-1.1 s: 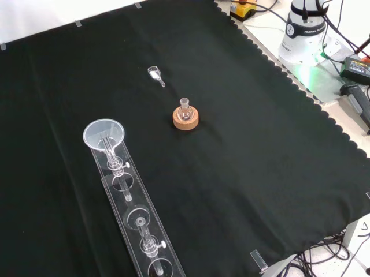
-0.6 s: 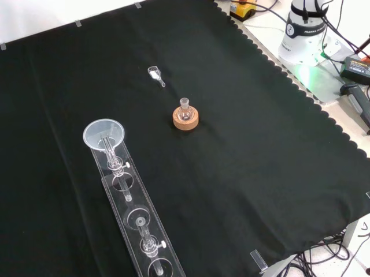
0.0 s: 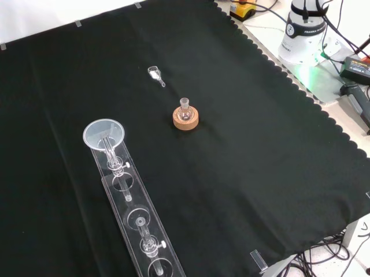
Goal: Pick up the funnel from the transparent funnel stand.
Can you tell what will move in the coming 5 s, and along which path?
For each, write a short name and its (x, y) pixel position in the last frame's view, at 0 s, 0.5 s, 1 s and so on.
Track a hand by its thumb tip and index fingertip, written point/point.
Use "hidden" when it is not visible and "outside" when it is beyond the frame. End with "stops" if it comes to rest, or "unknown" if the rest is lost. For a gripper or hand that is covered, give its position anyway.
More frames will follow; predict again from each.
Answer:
translucent plastic funnel: (105, 137) (105, 137) (105, 137) (105, 137) (105, 137) (105, 137) (105, 137) (107, 137) (109, 137) (116, 140) (134, 133)
clear acrylic funnel stand: (136, 212) (136, 212) (136, 212) (136, 212) (136, 212) (136, 212) (136, 212) (139, 212) (142, 211) (144, 212) (144, 208)
glass separatory funnel: (117, 167) (117, 167) (117, 167) (117, 167) (117, 167) (117, 167) (117, 167) (120, 167) (124, 166) (129, 169) (137, 164)
glass separatory funnel: (150, 246) (150, 246) (150, 246) (150, 246) (150, 246) (150, 246) (150, 246) (151, 247) (153, 248) (153, 253) (144, 250)
five-fingered robot hand: outside outside (176, 21)/(110, 5) (163, 57)/(97, 44) (146, 101)/(80, 94) (137, 124)/(74, 121) (131, 139)/(71, 138) (133, 147)/(75, 146) (138, 154)/(81, 152) (145, 160)/(87, 152) (154, 156)/(106, 142)

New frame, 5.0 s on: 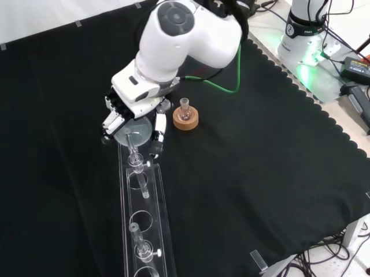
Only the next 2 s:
translucent plastic funnel: (134, 133) (136, 126) (145, 84) (153, 42) (160, 9)
clear acrylic funnel stand: (144, 208) (142, 205) (141, 203) (141, 202) (140, 200)
glass separatory funnel: (137, 164) (134, 160) (133, 158) (132, 156) (132, 155)
glass separatory funnel: (144, 250) (143, 245) (142, 242) (142, 240) (141, 238)
five-fingered robot hand: (154, 156)/(106, 142) (144, 147)/(106, 128) outside outside outside

